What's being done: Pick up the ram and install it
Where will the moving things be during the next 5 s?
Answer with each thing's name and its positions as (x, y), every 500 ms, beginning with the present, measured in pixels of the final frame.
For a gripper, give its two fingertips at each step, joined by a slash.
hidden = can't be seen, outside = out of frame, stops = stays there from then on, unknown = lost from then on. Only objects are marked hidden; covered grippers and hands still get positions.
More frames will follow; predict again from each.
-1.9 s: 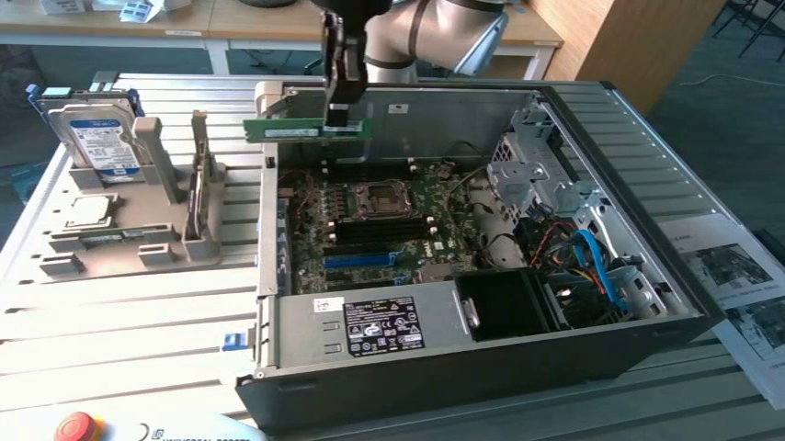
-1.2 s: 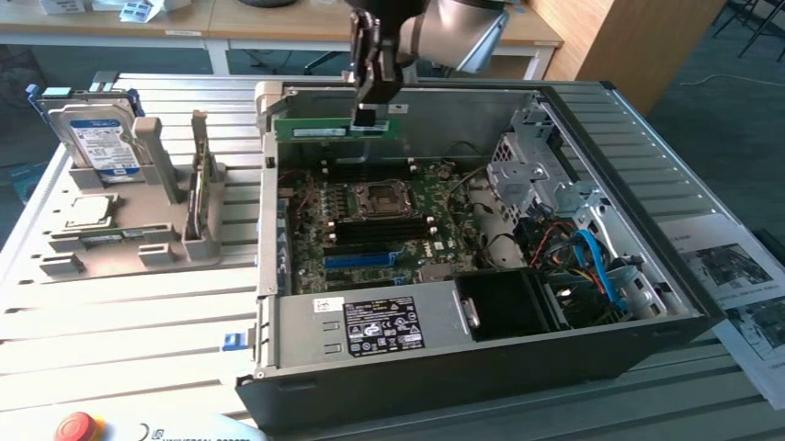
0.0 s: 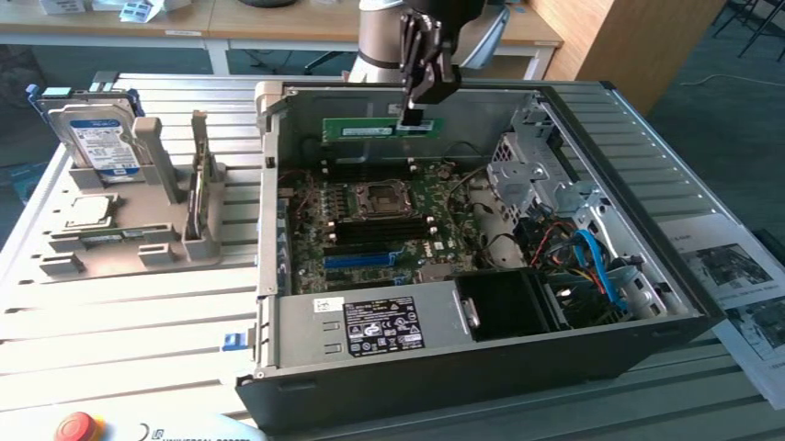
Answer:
green RAM stick: (381, 129) (384, 129) (388, 129) (394, 129) (394, 129) (395, 129) (395, 130) (395, 134) (394, 139) (392, 144) (391, 150)
gripper: (407, 123)/(407, 124) (409, 123)/(410, 124) (409, 123)/(410, 124) (417, 122)/(418, 123) (419, 122)/(419, 123) (419, 122)/(419, 123) (419, 123)/(419, 124) (418, 127)/(419, 128) (418, 133)/(418, 134) (417, 138)/(417, 139) (416, 143)/(416, 144)

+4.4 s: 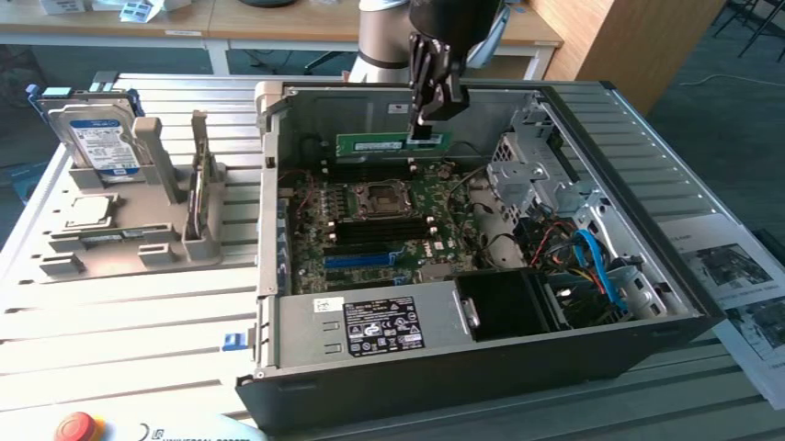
green RAM stick: (392, 143) (392, 148) (391, 154) (390, 159) (389, 164) (387, 170) (386, 175) (384, 180) (383, 186) (381, 191) (380, 196)
gripper: (417, 137)/(417, 138) (416, 142)/(416, 143) (415, 147)/(415, 148) (413, 153)/(413, 154) (411, 158)/(412, 159) (409, 164)/(409, 165) (407, 170)/(407, 171) (405, 176)/(405, 177) (403, 181)/(403, 182) (401, 186)/(402, 187) (400, 191)/(401, 192)

